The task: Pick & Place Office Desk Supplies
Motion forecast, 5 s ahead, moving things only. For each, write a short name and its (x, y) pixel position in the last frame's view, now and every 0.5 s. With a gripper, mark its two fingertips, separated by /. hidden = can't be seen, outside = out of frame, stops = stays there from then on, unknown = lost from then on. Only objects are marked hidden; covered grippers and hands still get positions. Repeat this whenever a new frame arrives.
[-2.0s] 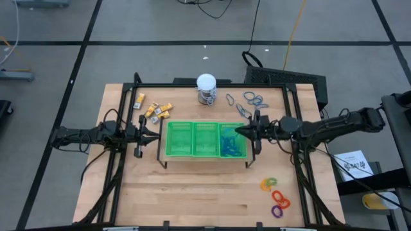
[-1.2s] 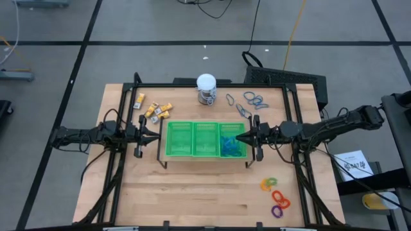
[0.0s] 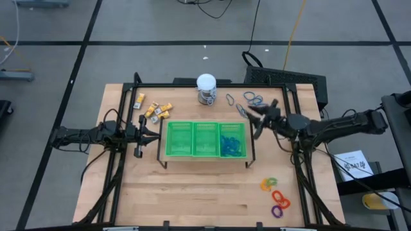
robot's right gripper: (246, 110)/(250, 105) (259, 97)/(266, 94) (258, 97)/(264, 96) (250, 97)/(255, 96) (237, 90)/(242, 88) (233, 96)/(238, 94) (231, 99)/(235, 97) (234, 99)/(236, 98) (235, 98)/(235, 98) (237, 92)/(237, 92) (232, 97)/(236, 94)

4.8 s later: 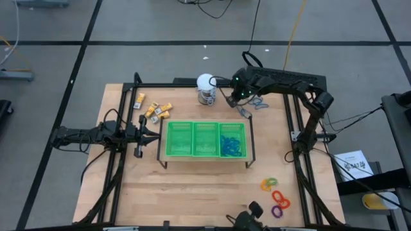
blue rubber band: hidden (230, 99) (230, 99) (230, 99) (230, 99) (237, 95) (241, 82) (235, 106) (231, 128) (232, 135) (234, 135)
robot's right gripper: (233, 95)/(234, 94) (231, 100)/(235, 96) (232, 104)/(235, 100) (234, 105)/(236, 102) (235, 102)/(236, 101) (240, 86)/(240, 86) (244, 80)/(244, 79) (237, 100)/(237, 99) (236, 125)/(236, 125) (237, 131)/(237, 129) (236, 131)/(237, 125)

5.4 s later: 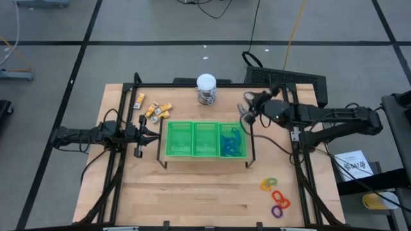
blue rubber band: hidden hidden hidden (255, 101) (255, 101) (255, 101) (255, 102) (257, 104) (259, 107) stops
blue rubber band: hidden hidden hidden (258, 100) hidden hidden hidden hidden hidden (262, 111) (260, 113)
robot's right gripper: (247, 97)/(251, 92) (264, 89)/(269, 86) (259, 104)/(263, 102) (256, 106)/(261, 104) (251, 104)/(257, 101) (253, 103)/(256, 101) (255, 102)/(255, 102) (256, 95)/(256, 95) (260, 94)/(260, 94) (265, 109)/(265, 109) (263, 113)/(266, 112)

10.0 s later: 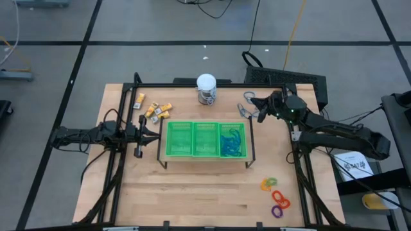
blue rubber band: (250, 101) (238, 115) (230, 138) stops
robot's right gripper: (252, 98)/(252, 98) (243, 112)/(243, 112) (235, 134)/(235, 134) (235, 136)/(234, 132) (249, 104)/(253, 99) (265, 91)/(270, 89) (259, 92)/(264, 91) (252, 89)/(257, 88) (252, 95)/(258, 93) (256, 100)/(260, 98) (258, 98)/(259, 98)

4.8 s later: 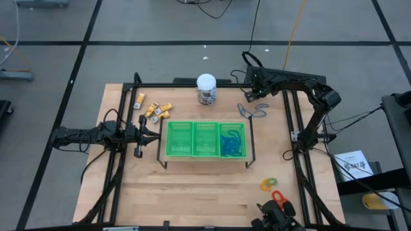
blue rubber band: hidden hidden hidden hidden hidden (235, 115) (233, 131) (232, 136) stops
robot's right gripper: (258, 99)/(259, 98) (257, 97)/(257, 97) (256, 87)/(256, 87) (251, 81)/(251, 81) (242, 92)/(242, 92) (237, 108)/(237, 108) (236, 128)/(236, 128) (236, 134)/(236, 134) (236, 137)/(236, 131) (236, 114)/(238, 108) (246, 93)/(250, 88)

